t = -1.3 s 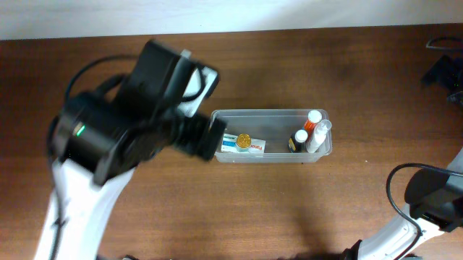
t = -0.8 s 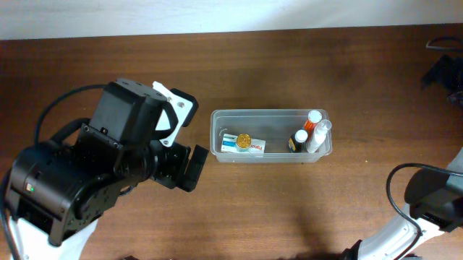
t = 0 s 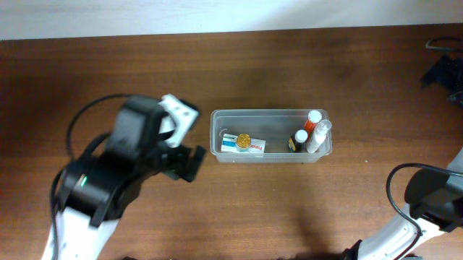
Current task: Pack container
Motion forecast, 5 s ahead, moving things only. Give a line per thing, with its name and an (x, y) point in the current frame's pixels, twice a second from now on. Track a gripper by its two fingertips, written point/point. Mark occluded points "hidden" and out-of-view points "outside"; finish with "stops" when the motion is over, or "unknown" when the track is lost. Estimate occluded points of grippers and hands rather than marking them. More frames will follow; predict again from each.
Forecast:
robot's left gripper: (162, 130)/(201, 150) (136, 155)/(175, 166) (133, 162)/(171, 171) (125, 163)/(165, 170) stops
robot's right gripper: (423, 86)/(458, 112) (423, 86)/(458, 112) (423, 86)/(458, 112) (423, 86)/(458, 112) (423, 86)/(458, 112) (423, 86)/(458, 112) (425, 83)/(460, 109) (419, 23)/(460, 47) (379, 76)/(422, 91) (357, 140)/(395, 146) (345, 148)/(380, 153)

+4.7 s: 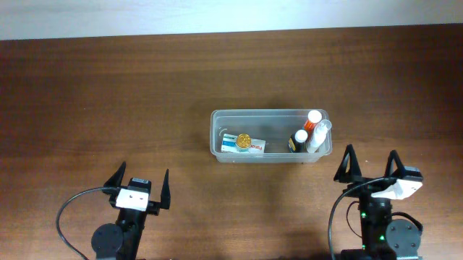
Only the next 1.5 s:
robot's right gripper: (350, 146)/(386, 152) (339, 150)/(374, 154) (333, 155)/(366, 159) (333, 155)/(366, 159)

